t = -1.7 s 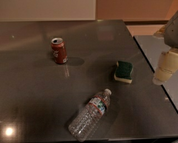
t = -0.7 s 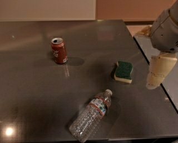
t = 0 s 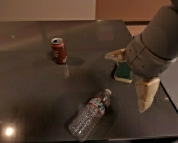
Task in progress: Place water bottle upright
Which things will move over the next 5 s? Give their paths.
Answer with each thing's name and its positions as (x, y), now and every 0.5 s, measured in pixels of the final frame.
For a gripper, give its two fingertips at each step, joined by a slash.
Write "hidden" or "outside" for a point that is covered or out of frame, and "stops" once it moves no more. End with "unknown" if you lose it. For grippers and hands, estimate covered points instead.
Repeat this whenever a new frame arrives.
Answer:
clear plastic water bottle: (90, 115) (91, 116) (91, 116) (91, 116) (90, 115) (88, 109) (84, 94) (79, 80) (76, 73) (76, 81) (75, 81)
robot gripper with beige fingers: (105, 57)/(141, 112) (87, 75)/(133, 118) (78, 86)/(127, 121) (76, 94)/(120, 121) (82, 98)/(111, 115) (85, 96)/(104, 107) (80, 80)/(99, 90) (74, 65)/(93, 76) (69, 58)/(88, 69) (71, 67)/(84, 73) (71, 68)/(82, 72)

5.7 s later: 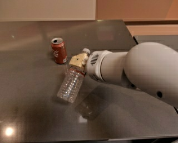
clear plastic water bottle: (74, 76) (72, 69) (71, 61) (73, 59) (75, 58) (74, 56) (73, 54) (75, 57) (78, 60) (80, 63) (81, 64)
robot gripper with beige fingers: (70, 64)/(80, 67) (67, 58)/(76, 59) (65, 50)/(74, 50) (65, 51)/(74, 48) (65, 52)/(75, 47) (63, 51)/(74, 45) (62, 51)/(74, 43) (64, 54)/(77, 45) (67, 58)/(81, 48) (71, 61)/(84, 51) (72, 63)/(86, 52)

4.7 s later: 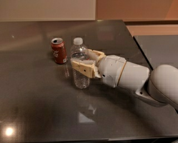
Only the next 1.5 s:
clear plastic water bottle: (80, 63) (81, 65) (81, 68) (81, 72)
robot gripper with beige fingers: (71, 62)/(85, 52) (72, 64)/(86, 53) (72, 67)/(86, 55) (69, 80)/(94, 50)

